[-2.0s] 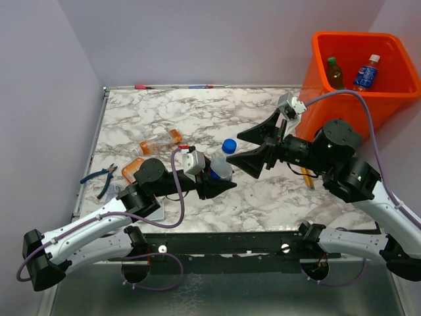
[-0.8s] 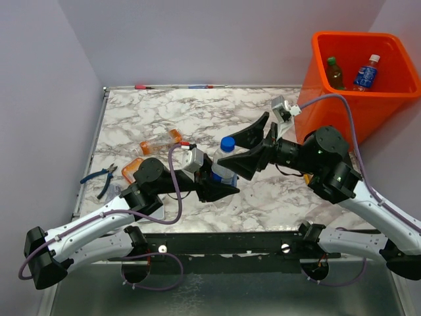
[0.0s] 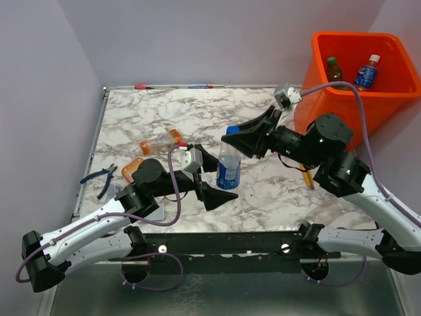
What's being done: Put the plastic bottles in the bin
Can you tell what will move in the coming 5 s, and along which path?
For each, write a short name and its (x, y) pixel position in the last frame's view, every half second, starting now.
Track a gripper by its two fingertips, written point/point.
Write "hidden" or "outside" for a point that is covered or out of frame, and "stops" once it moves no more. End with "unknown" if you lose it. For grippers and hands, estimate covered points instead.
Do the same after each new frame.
blue-capped bottle with blue label: (229, 163) (327, 53) (332, 51) (336, 50) (344, 51) (354, 49) hidden hidden (341, 86) stops
robot's left gripper: (232, 166)/(238, 194) (185, 146)/(206, 164) (171, 146)/(196, 158) (172, 147)/(196, 159) (175, 148)/(199, 161) (174, 148)/(199, 161) (178, 149)/(201, 163) (181, 150)/(204, 165) (173, 149)/(197, 160) (149, 150)/(174, 145) (131, 164)/(152, 149)
robot's right gripper: (225, 132)/(229, 127) (348, 25)/(360, 28) (390, 13)/(397, 19) (351, 21)/(359, 24) (359, 25)/(366, 29) (409, 23)/(416, 30) (393, 63)/(400, 68) (379, 43)/(401, 63) (302, 31)/(328, 41) (236, 146)/(252, 145) (214, 190)/(225, 187)

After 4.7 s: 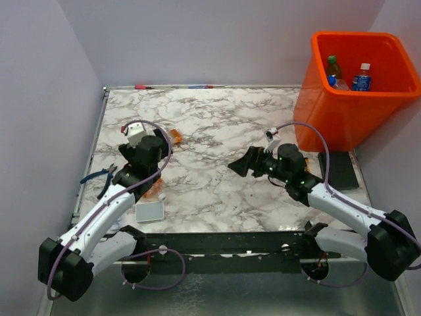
wide flattened orange-label bottle: (143, 179) (145, 180) (148, 180) (158, 174) (165, 174) (166, 173) (174, 169) (193, 162) (216, 160) (227, 153) (222, 151)
robot's left gripper: (140, 152)/(162, 142) (124, 173)/(142, 156) (134, 192)/(150, 175) (148, 189)/(160, 176) (155, 188)/(165, 176) (156, 188)/(166, 176) (156, 188)/(167, 176) (151, 157)/(169, 145) (189, 140)/(198, 142) (209, 143)/(213, 156) (216, 142)/(219, 155)
robot's right gripper: (229, 165)/(243, 163) (207, 202)/(218, 198) (207, 197)/(217, 191) (197, 194)/(209, 188) (176, 198)/(189, 195) (170, 198)/(180, 198) (172, 201)/(174, 201) (200, 192)/(202, 192) (229, 191)/(231, 189) (225, 187)/(228, 184) (226, 187)/(227, 183)

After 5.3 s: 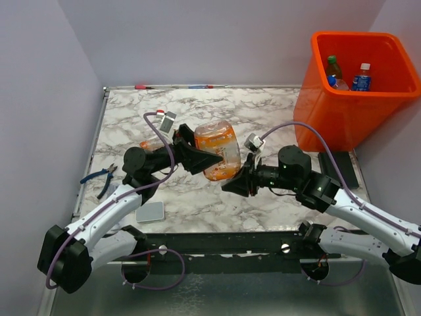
wide flattened orange-label bottle: (218, 151) (205, 129) (189, 117) (190, 117) (196, 114) (311, 21) hidden hidden (359, 84) stops
robot's left gripper: (221, 144)/(222, 154) (208, 125)/(210, 128) (190, 111)/(187, 110) (191, 113)/(187, 111) (183, 116)/(176, 112) (144, 125)/(151, 114) (136, 150)/(154, 138) (131, 158)/(150, 145) (136, 159)/(156, 145) (145, 159)/(153, 138) (155, 162)/(156, 141)
robot's right gripper: (223, 186)/(225, 182) (234, 182)/(243, 167) (228, 144)/(236, 135) (223, 125)/(225, 122) (231, 118)/(234, 115) (324, 37)/(333, 39) (408, 5)/(416, 13) (372, 18)/(392, 33) (287, 57)/(311, 62) (231, 147)/(247, 146) (235, 152)/(248, 149)

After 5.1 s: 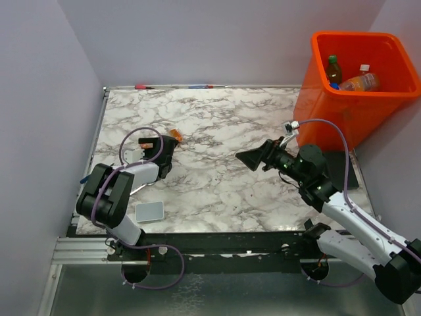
slim orange-label bottle: (159, 142) (167, 133) (176, 123) (194, 129) (206, 148) (214, 151) (285, 97) (357, 39) (379, 35) (364, 57) (357, 65)
robot's left gripper: (156, 159)/(156, 139) (155, 148)/(154, 139) (155, 146)/(156, 142) (192, 122)/(195, 122) (204, 144)/(205, 146) (202, 143)/(211, 156) (171, 139)/(191, 144) (149, 148)/(172, 144) (145, 155)/(168, 149) (141, 156)/(164, 149) (130, 162)/(153, 151)
robot's right gripper: (237, 154)/(249, 151) (240, 158)/(251, 154) (240, 158)/(252, 153) (233, 160)/(241, 147) (209, 171)/(218, 158) (210, 162)/(210, 161) (274, 110)/(274, 110) (350, 42)/(351, 43) (382, 36)/(382, 37) (355, 46)/(371, 65) (310, 40)/(331, 56)

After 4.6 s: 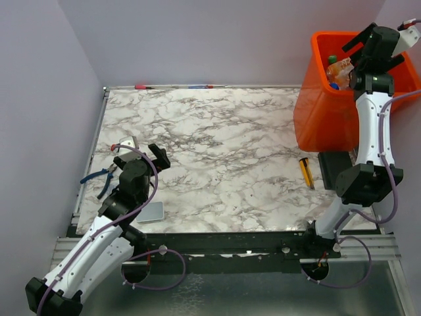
crushed clear bottle: hidden hidden hidden (114, 205) (116, 205) (118, 204) (133, 185) (163, 149) (188, 133) (191, 130) (206, 119)
robot's left gripper: (141, 156)/(163, 149) (125, 163)/(149, 151) (102, 175)/(123, 161) (109, 200)/(125, 183) (105, 210)/(118, 192) (109, 208)/(120, 194) (109, 189)/(119, 176) (151, 126)/(160, 117) (190, 127)/(194, 123) (192, 127)/(196, 124) (188, 132)/(193, 129)
robot's right gripper: (354, 43)/(372, 64) (281, 65)/(303, 74) (228, 157)/(245, 158) (226, 157)/(239, 156) (229, 156)/(241, 155) (229, 158)/(242, 157) (231, 158)/(244, 158) (221, 165)/(232, 156) (194, 163)/(210, 152) (193, 154)/(202, 148) (201, 150)/(205, 148)

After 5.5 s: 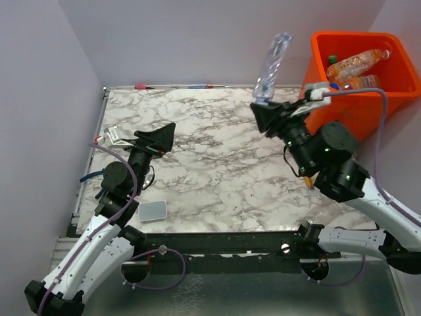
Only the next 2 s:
slim orange-label bottle: (357, 65) (357, 65) (353, 70) stops
crushed clear bottle: (272, 70) hidden hidden hidden (368, 81)
robot's left gripper: (161, 129)/(175, 123) (148, 143)/(170, 137) (145, 146)/(168, 139) (144, 150)/(166, 140) (144, 152)/(166, 142)
robot's right gripper: (256, 101)/(264, 99) (349, 36)/(357, 41) (338, 23)/(361, 41) (257, 95)/(280, 94) (259, 138)/(277, 141)

